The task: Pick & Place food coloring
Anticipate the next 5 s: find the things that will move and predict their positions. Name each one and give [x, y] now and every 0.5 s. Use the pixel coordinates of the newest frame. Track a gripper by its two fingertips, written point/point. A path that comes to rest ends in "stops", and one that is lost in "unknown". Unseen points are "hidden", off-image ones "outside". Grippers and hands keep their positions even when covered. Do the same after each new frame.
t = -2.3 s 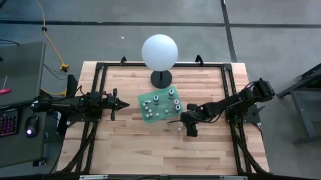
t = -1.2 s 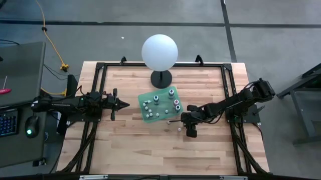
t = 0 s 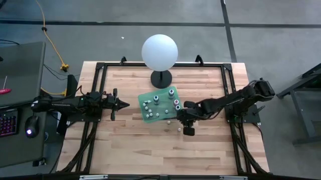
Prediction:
robot's right gripper: [182, 123]/[182, 121] [169, 106]/[170, 104] [159, 107]/[160, 106] [159, 109]/[160, 107] [159, 109]/[160, 108] [160, 110]/[161, 108] [160, 110]/[161, 108] [159, 110]/[161, 108] [159, 110]/[161, 106] [163, 105]/[165, 101] [187, 126]/[188, 121]

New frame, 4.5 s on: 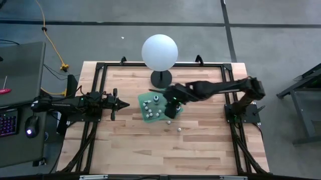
robot's right gripper: [163, 105]/[165, 101] [187, 126]/[188, 121] [185, 131]/[185, 126] [183, 130]/[183, 123] [181, 132]/[180, 125] [180, 132]/[180, 126] [180, 133]/[180, 127] [180, 132]/[180, 127] [179, 131]/[179, 125] [179, 132]/[179, 127] [179, 133]/[178, 128]

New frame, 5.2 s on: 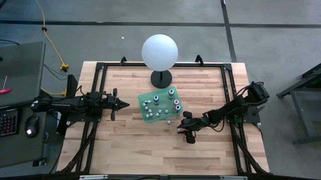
small food coloring bottle: [179, 129] [179, 130] [174, 129] [165, 114] [160, 102] hidden hidden hidden hidden hidden hidden
robot's right gripper: [177, 133]/[177, 129] [177, 132]/[177, 130] [172, 131]/[172, 129] [161, 114]/[161, 112] [158, 105]/[159, 102] [159, 102]/[160, 101] [160, 103]/[161, 101] [159, 104]/[160, 102] [159, 105]/[161, 102] [159, 105]/[161, 102] [157, 101]/[158, 98]

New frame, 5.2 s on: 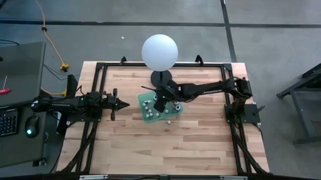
small food coloring bottle: [169, 123] [169, 123] [169, 123] [169, 123] [169, 123] [169, 123] [169, 123] [169, 123] [169, 123] [167, 125] [162, 131]
robot's right gripper: [157, 98]/[159, 95] [169, 107]/[171, 103] [190, 126]/[192, 122] [182, 134]/[183, 130] [170, 129]/[172, 124] [168, 126]/[170, 121] [167, 125]/[169, 120] [167, 125]/[169, 121] [168, 125]/[168, 123] [167, 126]/[167, 124] [161, 131]/[161, 130]

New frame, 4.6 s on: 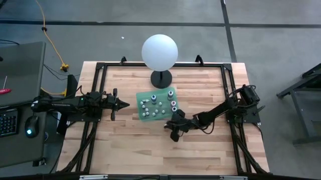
small food coloring bottle: [166, 125] [161, 132] [160, 127] [157, 107] hidden hidden hidden hidden hidden hidden hidden
robot's right gripper: [165, 126]/[166, 124] [160, 133]/[161, 131] [159, 129]/[159, 127] [155, 108]/[156, 106] [161, 98]/[162, 97] [162, 97]/[163, 96] [161, 96]/[162, 95] [161, 97]/[162, 96] stops

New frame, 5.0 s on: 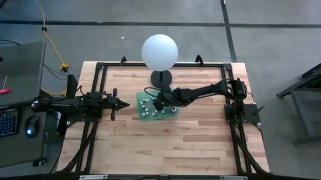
robot's right gripper: [162, 98]/[164, 97] [162, 98]/[164, 97] [162, 99]/[164, 98] [162, 99]/[164, 98] [161, 100]/[164, 98] [161, 97]/[164, 95] [164, 90]/[166, 88] [191, 86]/[191, 86] [212, 85]/[212, 85] [209, 93]/[209, 93] [204, 96]/[204, 96]

